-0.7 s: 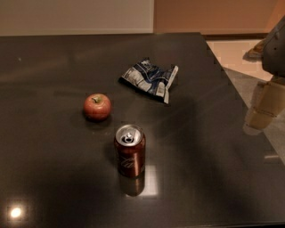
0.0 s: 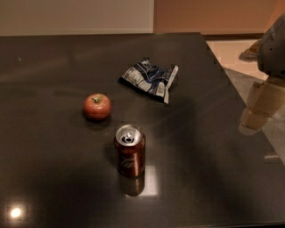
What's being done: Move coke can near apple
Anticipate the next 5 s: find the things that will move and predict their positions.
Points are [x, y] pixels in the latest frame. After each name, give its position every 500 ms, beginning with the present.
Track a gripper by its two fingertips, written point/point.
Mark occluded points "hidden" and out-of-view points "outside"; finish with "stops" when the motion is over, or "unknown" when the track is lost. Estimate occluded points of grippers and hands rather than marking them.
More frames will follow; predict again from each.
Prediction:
red coke can: [130, 151] [130, 151] [130, 151] [130, 151] [130, 151] [130, 151] [130, 151] [129, 149] [128, 138] [127, 125] [123, 114]
robot gripper: [245, 131]/[241, 57] [224, 136]/[218, 63] [203, 145]/[195, 72] [182, 156]/[172, 83] [168, 165]/[155, 90] [156, 172]/[142, 96] [144, 179]/[129, 102] [132, 168]/[123, 120] [126, 149]/[122, 118] [123, 134]/[123, 106] [118, 120]/[120, 95]

